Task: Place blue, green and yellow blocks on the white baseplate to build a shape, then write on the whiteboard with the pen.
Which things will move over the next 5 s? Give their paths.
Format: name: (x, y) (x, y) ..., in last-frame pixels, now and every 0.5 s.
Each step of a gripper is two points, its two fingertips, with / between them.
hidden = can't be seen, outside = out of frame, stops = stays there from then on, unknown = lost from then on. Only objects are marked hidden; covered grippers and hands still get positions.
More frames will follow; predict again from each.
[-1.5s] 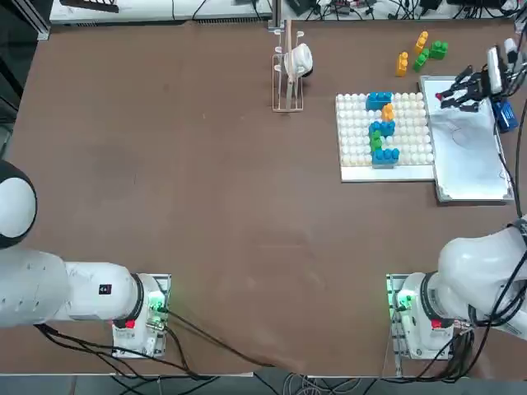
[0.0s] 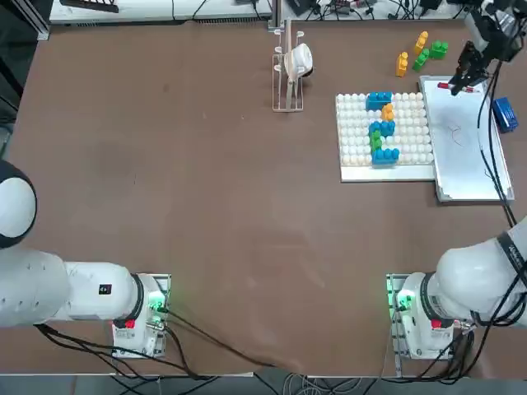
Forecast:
red-capped marker pen: (457, 87) (446, 87) (440, 88) (436, 94) (435, 94) (435, 95) stops
right gripper: (454, 94)/(450, 83) (444, 94)/(441, 84) (437, 94)/(433, 86) (433, 100)/(429, 92) (432, 101)/(428, 93) (432, 101)/(427, 92) (435, 96)/(427, 82) (447, 81)/(437, 61) (459, 55)/(452, 31) (453, 30)/(449, 5) (452, 24)/(449, 2)

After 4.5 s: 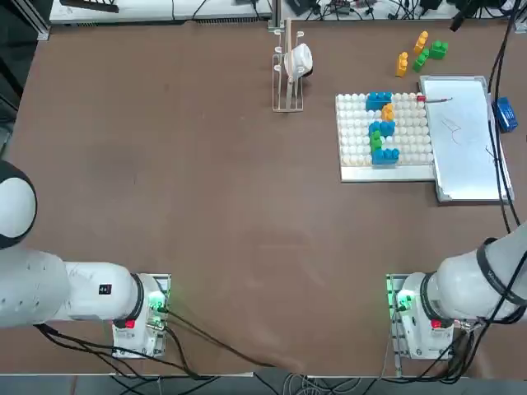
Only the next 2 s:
right gripper: (453, 30)/(449, 5) (452, 24)/(449, 2) (452, 19)/(449, 0) (455, 17)/(451, 0) (457, 15)/(453, 0)

